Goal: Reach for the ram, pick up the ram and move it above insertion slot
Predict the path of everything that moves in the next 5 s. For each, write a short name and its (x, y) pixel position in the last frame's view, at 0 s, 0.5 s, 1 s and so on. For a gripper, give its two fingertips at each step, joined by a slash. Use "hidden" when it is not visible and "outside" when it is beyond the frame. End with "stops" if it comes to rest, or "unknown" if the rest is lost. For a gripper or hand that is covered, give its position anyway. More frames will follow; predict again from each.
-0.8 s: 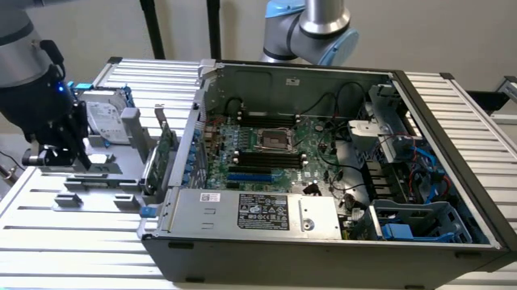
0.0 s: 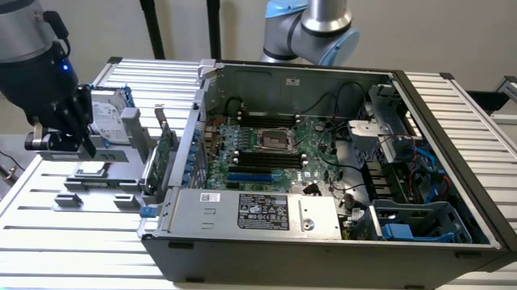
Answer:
green RAM stick: (83, 155) (89, 148) (95, 140) (101, 133) (113, 127) (125, 122) (141, 118) (156, 117) (171, 117) (187, 117) (203, 117)
gripper: (90, 157)/(89, 158) (96, 149)/(96, 150) (104, 141)/(103, 143) (112, 134)/(111, 135) (123, 128)/(123, 129) (136, 122)/(135, 123) (151, 118)/(150, 119) (166, 116)/(166, 118) (182, 116)/(182, 118) (198, 116)/(198, 118) (214, 117)/(214, 118)

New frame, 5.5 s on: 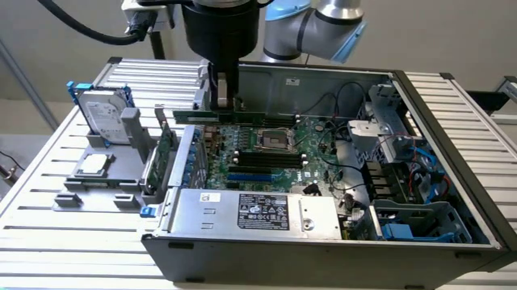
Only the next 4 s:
green RAM stick: (219, 118) (231, 116) (243, 114) (247, 112) (253, 109) (260, 106) (268, 104) (274, 104) (279, 103)
gripper: (229, 117)/(229, 119) (244, 117)/(245, 119) (253, 114)/(253, 116) (257, 112)/(257, 113) (261, 109)/(261, 110) (268, 105)/(268, 107) (277, 104)/(277, 105) (284, 103)/(285, 104) (287, 102)/(287, 104)

